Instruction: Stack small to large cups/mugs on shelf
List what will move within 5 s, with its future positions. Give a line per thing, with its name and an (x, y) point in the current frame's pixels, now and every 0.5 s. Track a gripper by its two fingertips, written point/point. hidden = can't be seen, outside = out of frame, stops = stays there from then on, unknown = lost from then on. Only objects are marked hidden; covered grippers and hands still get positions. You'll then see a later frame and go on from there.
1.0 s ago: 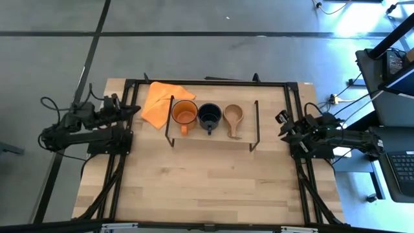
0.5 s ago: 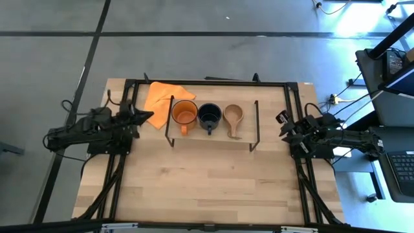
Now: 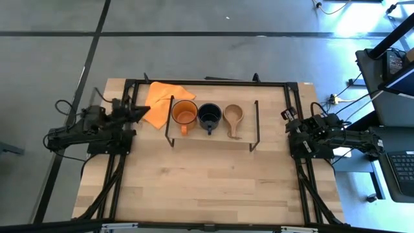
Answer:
robot's left gripper: (151, 108)/(151, 108) (129, 89)/(129, 89) (137, 98)/(137, 98) (148, 104)/(148, 104) (161, 113)/(161, 113) stops
robot's right gripper: (288, 136)/(286, 133) (288, 133)/(286, 129) (287, 133)/(285, 130) (286, 133)/(284, 130) (275, 136)/(273, 133) (276, 140)/(275, 136) (278, 132)/(276, 128) (298, 122)/(297, 118) (300, 120)/(299, 116) (265, 142)/(263, 139) (262, 150)/(261, 147)

